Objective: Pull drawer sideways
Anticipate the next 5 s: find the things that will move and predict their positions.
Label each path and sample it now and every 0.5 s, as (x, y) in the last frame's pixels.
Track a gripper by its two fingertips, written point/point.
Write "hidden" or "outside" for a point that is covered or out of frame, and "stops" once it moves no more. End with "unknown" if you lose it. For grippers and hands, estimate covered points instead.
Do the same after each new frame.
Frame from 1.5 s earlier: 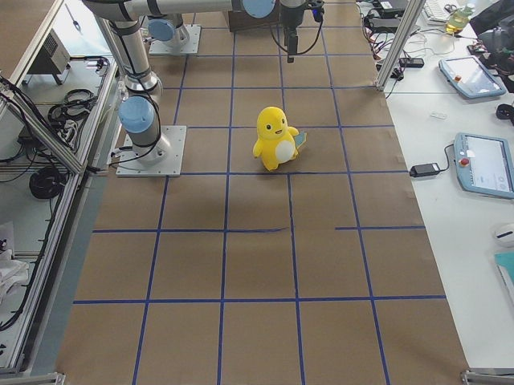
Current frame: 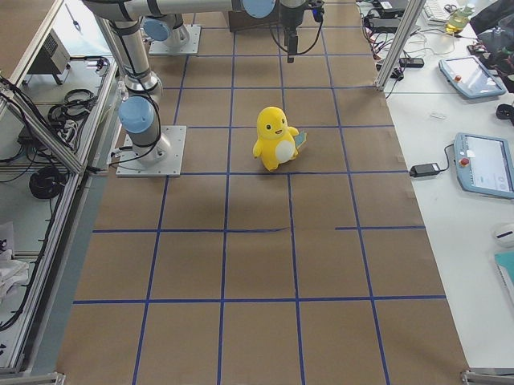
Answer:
robot's left gripper: outside/(282, 5) (275, 9)/(281, 22) (269, 1)/(273, 19) outside/(265, 16) outside/(261, 14) outside/(264, 11) outside/(265, 10) outside/(264, 9) outside/(263, 9) stops

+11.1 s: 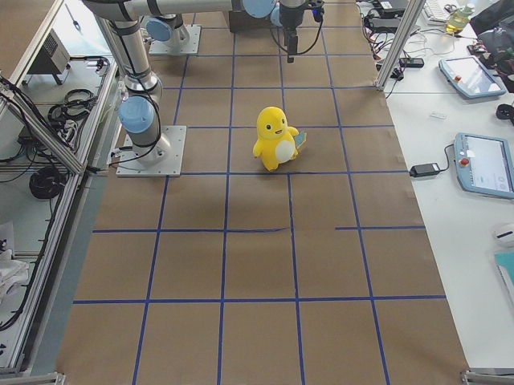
robot's left gripper: outside/(267, 3) outside/(267, 4) (269, 1)/(268, 6) (269, 3)/(269, 8) (270, 5)/(270, 9) (272, 7)/(271, 12) (273, 8)/(272, 12) (273, 8)/(272, 12) (274, 5)/(272, 15) (273, 12)/(271, 24) (272, 20)/(270, 31)

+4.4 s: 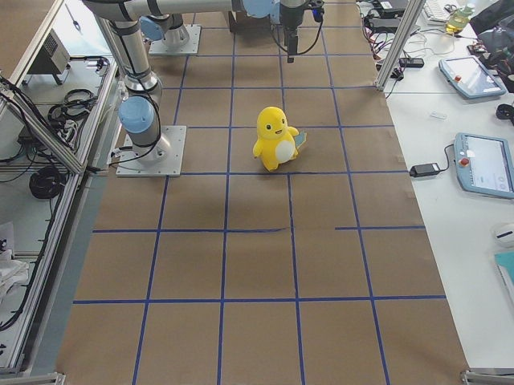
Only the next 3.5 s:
robot's left gripper: (274, 10)/(272, 22) (271, 21)/(269, 32) (274, 2)/(273, 12) outside outside outside stops

